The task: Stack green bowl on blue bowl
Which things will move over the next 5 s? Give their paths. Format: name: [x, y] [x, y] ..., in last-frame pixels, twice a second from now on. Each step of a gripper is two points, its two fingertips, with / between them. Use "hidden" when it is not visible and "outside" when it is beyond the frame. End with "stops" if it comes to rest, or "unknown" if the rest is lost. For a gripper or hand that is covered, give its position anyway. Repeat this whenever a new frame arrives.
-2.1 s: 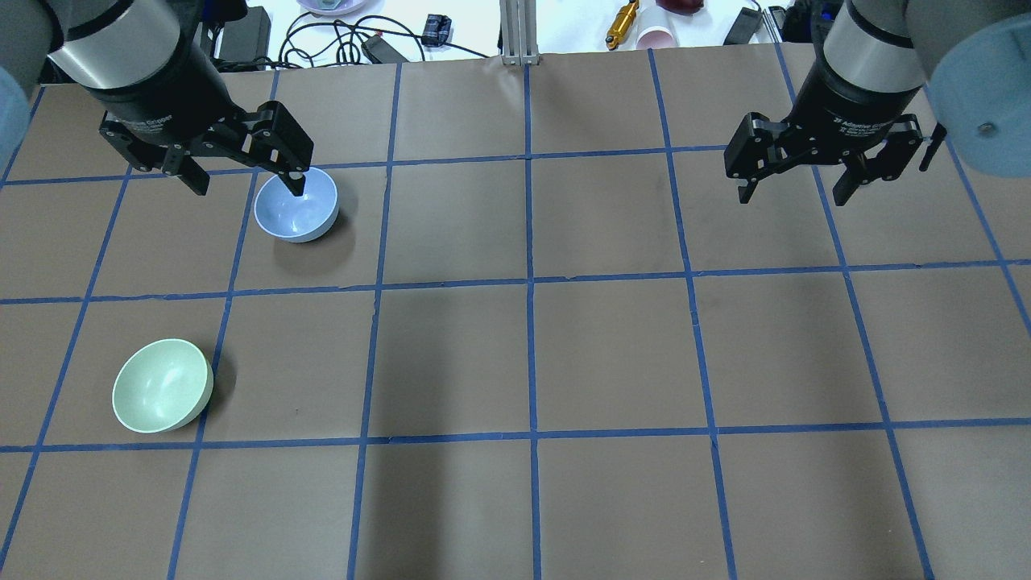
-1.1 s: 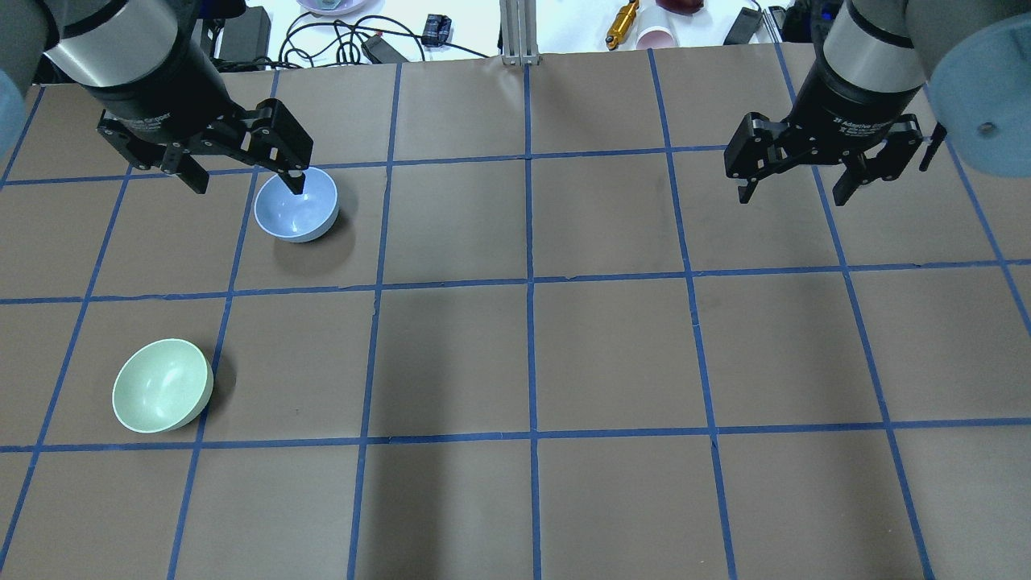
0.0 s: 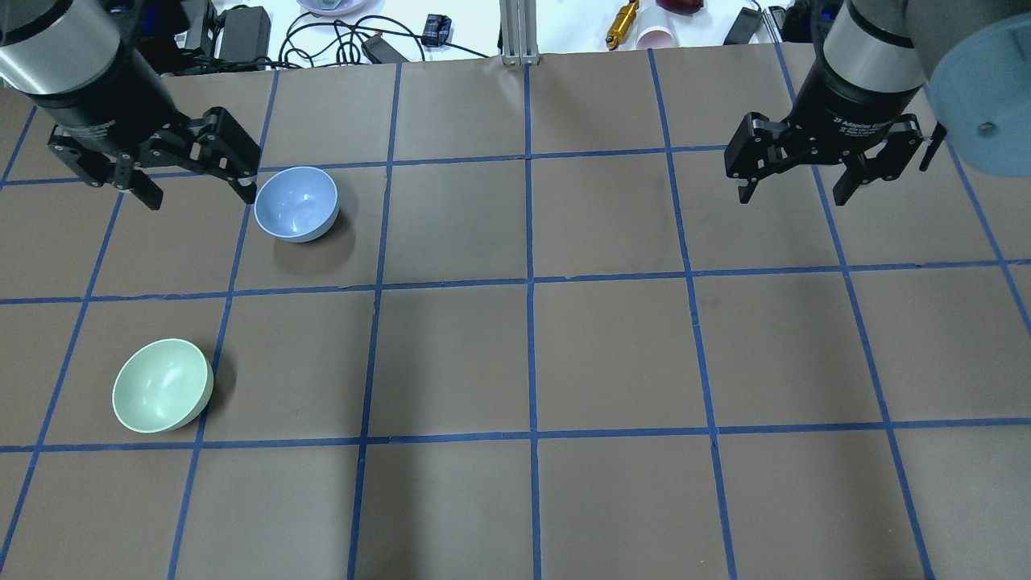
robot's left gripper: [135, 216]/[218, 208] [54, 287]/[127, 278] [37, 351]/[96, 346] [78, 385]/[132, 380] [101, 390]/[150, 385] [114, 392]/[160, 389] [125, 392]/[164, 389] [136, 393]/[163, 391] [145, 394]/[158, 393] stops

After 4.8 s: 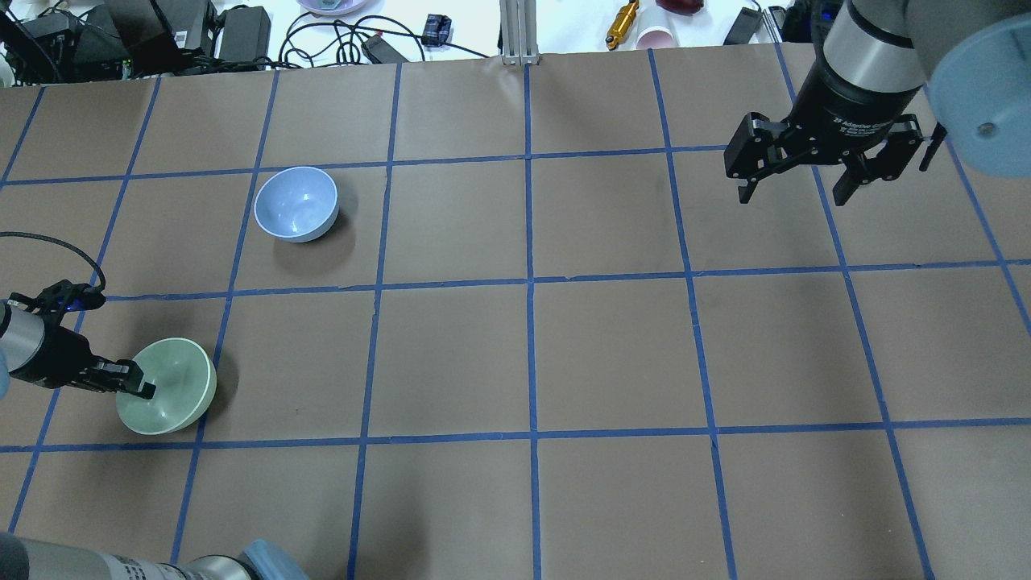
green bowl: [166, 385] [162, 385] [157, 383] [152, 336] [146, 288] [175, 244] [228, 201] [262, 176] [270, 178] [276, 179] [278, 182]
robot's left gripper: [148, 393]/[152, 392] [141, 393]/[146, 393] [139, 394]/[143, 394] [135, 379]/[139, 378] [116, 317]/[119, 316] [154, 242]/[158, 241] [222, 202]/[226, 201] [238, 192]/[242, 190] [249, 194]/[252, 192] stops

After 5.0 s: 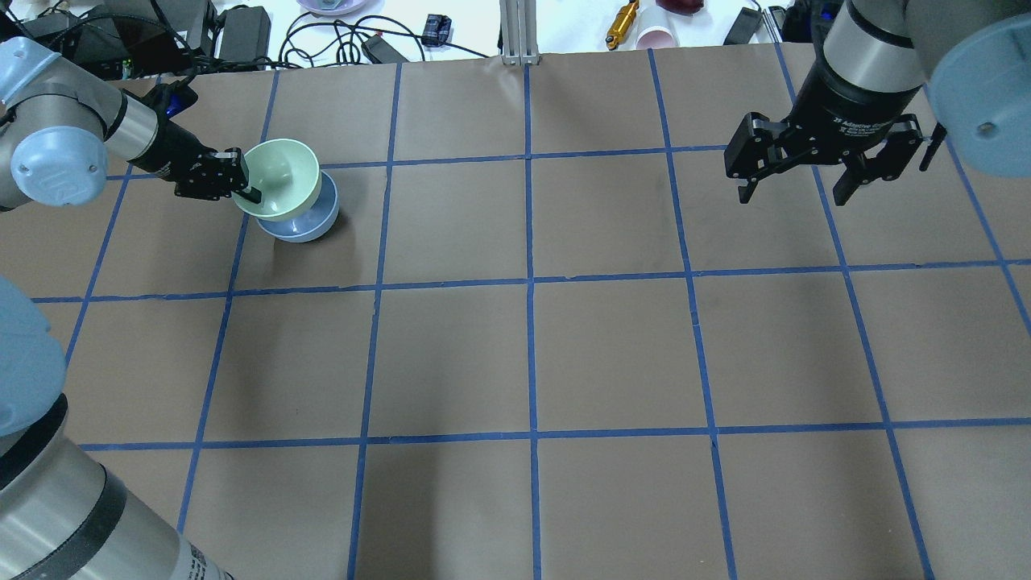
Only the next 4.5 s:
green bowl: [277, 180] [286, 191] stops
robot's left gripper: [255, 199]/[258, 197] [253, 199]/[259, 196] [241, 193]/[264, 182] [234, 156]/[278, 147] [253, 129]/[319, 125] [242, 138]/[325, 137] [215, 159]/[302, 158] [211, 166]/[298, 165] [209, 160]/[294, 162] [197, 161]/[283, 160]

